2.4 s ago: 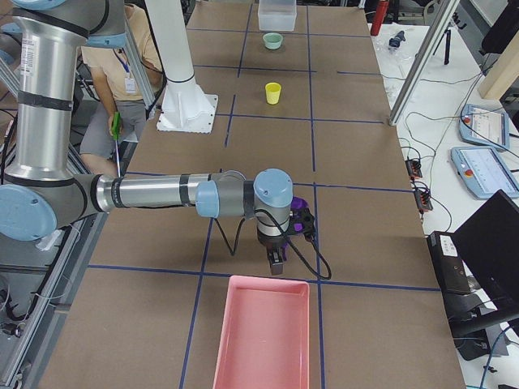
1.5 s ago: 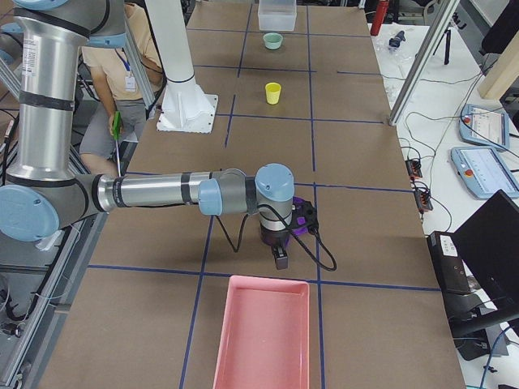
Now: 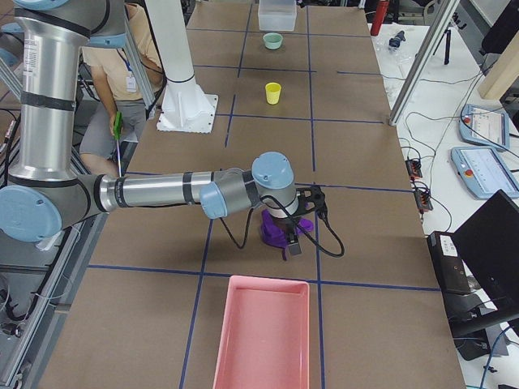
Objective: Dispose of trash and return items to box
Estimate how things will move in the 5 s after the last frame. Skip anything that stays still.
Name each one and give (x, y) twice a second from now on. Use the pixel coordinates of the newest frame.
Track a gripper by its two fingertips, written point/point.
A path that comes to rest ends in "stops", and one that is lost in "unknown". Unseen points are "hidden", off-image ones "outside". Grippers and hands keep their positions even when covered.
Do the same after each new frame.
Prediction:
yellow cup: (273, 93) (273, 93) (273, 93) (273, 93) (273, 93) (276, 87) (281, 67) (288, 39) (295, 11) (287, 2) (277, 5)
robot's left gripper: (303, 18)/(298, 22) (296, 35)/(294, 40) (286, 64)/(288, 70) (275, 79)/(277, 85) (272, 86)/(273, 90) (273, 87)/(273, 87) (287, 63)/(287, 63) (305, 25)/(305, 25) outside/(305, 0) outside (276, 5)/(275, 5)

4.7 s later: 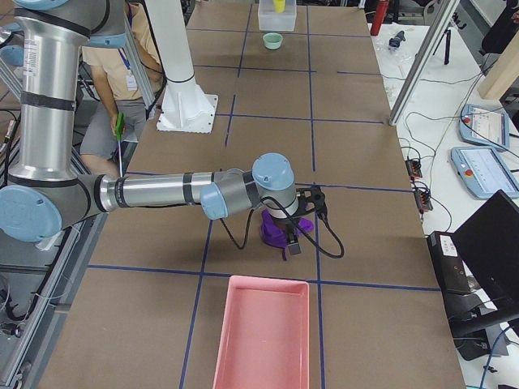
yellow cup: (279, 4) (274, 6) (270, 9) (268, 11) (269, 14) stops
purple cloth: (285, 223) (285, 223) (285, 223) (285, 223) (285, 223) (285, 223) (285, 223) (285, 223) (285, 223) (289, 234) (294, 254)
robot's left gripper: (281, 3)/(281, 3) (273, 7)/(272, 8) (271, 11)/(271, 11) (270, 14)/(268, 15) (273, 13)/(270, 15) (286, 5)/(278, 10) (292, 1)/(283, 7) stops
robot's right gripper: (289, 224)/(296, 250) (289, 224)/(296, 250) (289, 224)/(295, 250) (288, 224)/(295, 250) (289, 218)/(296, 244) (285, 190)/(291, 215) (275, 189)/(280, 210) (271, 206)/(275, 225) (275, 211)/(279, 226) (278, 217)/(279, 220) (292, 235)/(293, 235)

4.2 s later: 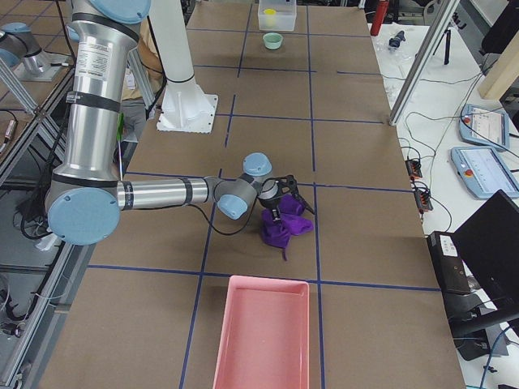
pale green bowl: (272, 41) (272, 41) (272, 41) (272, 41) (272, 41) (272, 41) (272, 41) (272, 41) (272, 41) (270, 36) (268, 30)
purple cloth: (285, 223) (291, 242) (296, 262) (301, 282) (285, 303) (270, 325) (255, 346) stops
robot's left gripper: (295, 0)/(286, 6) (295, 0)/(286, 6) outside/(289, 5) outside/(292, 4) outside/(294, 4) (299, 8)/(292, 13) (287, 24)/(282, 30) (281, 32)/(276, 38) (277, 38)/(273, 43) (274, 42)/(274, 42) (272, 31)/(272, 31)
robot's right gripper: (276, 212)/(279, 223) (284, 223)/(284, 223) (298, 247)/(298, 247) (306, 277)/(307, 277) (274, 310)/(279, 319) (285, 253)/(293, 280) (289, 225)/(296, 252) (286, 227)/(293, 252) stops

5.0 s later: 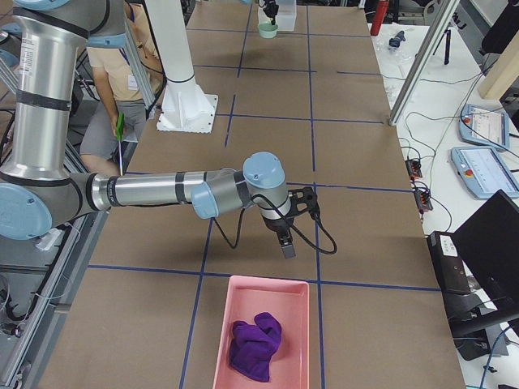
pale green bowl: (268, 30) (272, 21) (277, 13) (281, 4) (283, 10) (284, 15) stops
robot's left gripper: (272, 30)/(272, 30) (277, 12)/(276, 12) (279, 3)/(278, 3) (285, 2)/(285, 2) (287, 1)/(287, 1) outside/(287, 1) outside outside/(285, 4) outside/(278, 0) stops
robot's right gripper: (284, 228)/(291, 254) (284, 229)/(291, 255) (283, 230)/(290, 256) (281, 231)/(289, 257) (281, 231)/(288, 257) (281, 231)/(288, 257) (282, 230)/(289, 256) (282, 230)/(288, 256) (276, 233)/(280, 259) (272, 233)/(276, 259) (268, 233)/(271, 259)

